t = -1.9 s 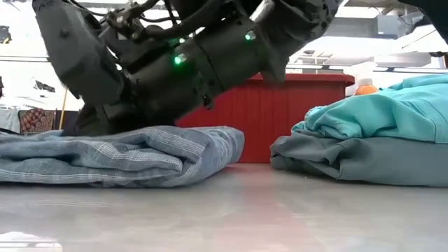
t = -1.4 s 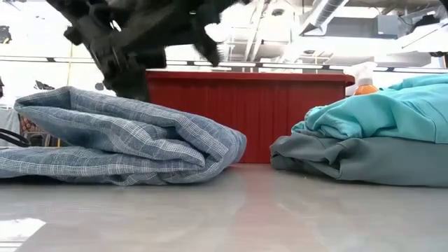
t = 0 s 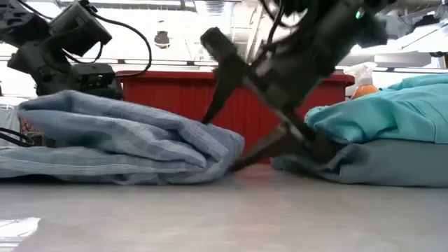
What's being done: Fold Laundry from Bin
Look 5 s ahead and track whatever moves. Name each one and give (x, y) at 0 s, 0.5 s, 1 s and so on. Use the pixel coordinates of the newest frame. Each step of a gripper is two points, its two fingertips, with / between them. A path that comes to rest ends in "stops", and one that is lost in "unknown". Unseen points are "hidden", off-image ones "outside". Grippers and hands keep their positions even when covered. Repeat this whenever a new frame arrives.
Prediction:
blue plaid folded garment: (112, 141) (112, 141) (177, 88) (321, 44) (396, 53) (405, 71) (402, 72) (399, 72) (399, 74) (393, 83) (393, 80)
robot's left gripper: (100, 164)/(113, 143) (131, 174)/(140, 155) (187, 89)/(188, 85) outside (400, 48)/(402, 45) (361, 65)/(375, 42) (306, 45)/(319, 28) (364, 33)/(380, 9) (329, 88)/(341, 75) (323, 83)/(332, 67) (291, 21)/(297, 8)
robot's right gripper: (191, 139)/(226, 174) (165, 142)/(196, 169) (210, 84)/(215, 88) (349, 12)/(353, 16) outside outside outside outside (446, 52)/(447, 52) (416, 80)/(417, 81) (362, 1)/(362, 3)

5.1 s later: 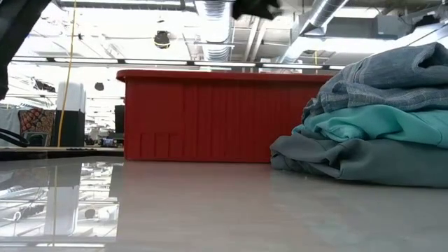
black garment: hidden hidden hidden hidden hidden hidden hidden (143, 45) (84, 54) (75, 61) (89, 56)
robot's left gripper: (274, 22)/(279, 12) (198, 74)/(201, 75) (179, 88)/(179, 88) (173, 107)/(172, 106) (176, 90)/(176, 90) outside outside outside stops
robot's right gripper: outside (293, 14)/(294, 15) (276, 47)/(276, 48) (265, 46)/(265, 47) (261, 6)/(261, 8) outside outside outside outside (145, 41)/(155, 47) (147, 80)/(149, 81)

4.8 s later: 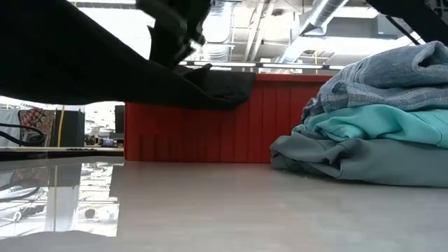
black garment: (77, 63) (107, 46) (146, 50) (191, 69) (225, 82) (210, 70) (178, 98) (234, 165) stops
robot's right gripper: (152, 81)/(161, 80) (147, 9)/(148, 10) outside outside outside outside outside outside (122, 74)/(123, 77) (114, 132)/(110, 123) (122, 147)/(115, 137)

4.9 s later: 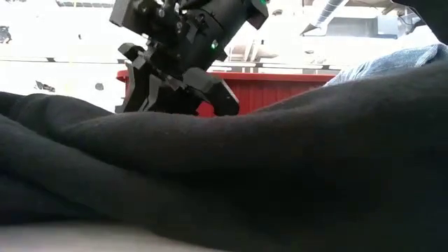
black garment: (234, 166) (234, 166) (208, 141) (178, 111) (155, 83) (204, 67) (216, 73) (270, 87) stops
robot's left gripper: outside outside outside outside outside outside outside outside (223, 54)/(232, 46) (247, 109)/(257, 108) (258, 92)/(269, 88)
robot's right gripper: (122, 142)/(115, 132) (122, 148)/(120, 144) outside outside outside outside outside outside outside outside outside

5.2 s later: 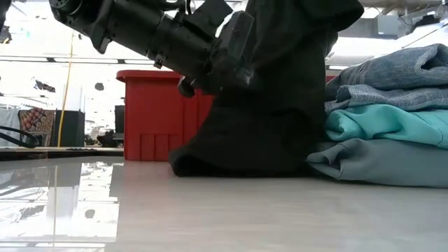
black garment: (270, 87) (259, 77) (189, 35) (193, 63) (180, 96) (193, 100) (203, 97) (191, 107) (189, 112) stops
robot's left gripper: (257, 90)/(266, 87) outside outside outside outside outside outside outside outside outside outside
robot's right gripper: outside outside outside outside outside outside (289, 42)/(290, 42) (279, 63)/(283, 63) (313, 7)/(331, 21) (379, 46)/(402, 53) (363, 61)/(392, 69)

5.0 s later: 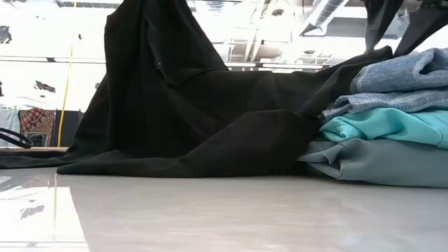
black garment: (189, 112) (191, 110) (196, 85) (199, 53) (200, 46) (202, 51) (206, 62) (220, 80) (210, 56) (170, 49) (116, 18)
robot's right gripper: (363, 61)/(392, 69) (356, 79)/(371, 83) (331, 5)/(331, 5) outside outside outside outside outside outside outside outside

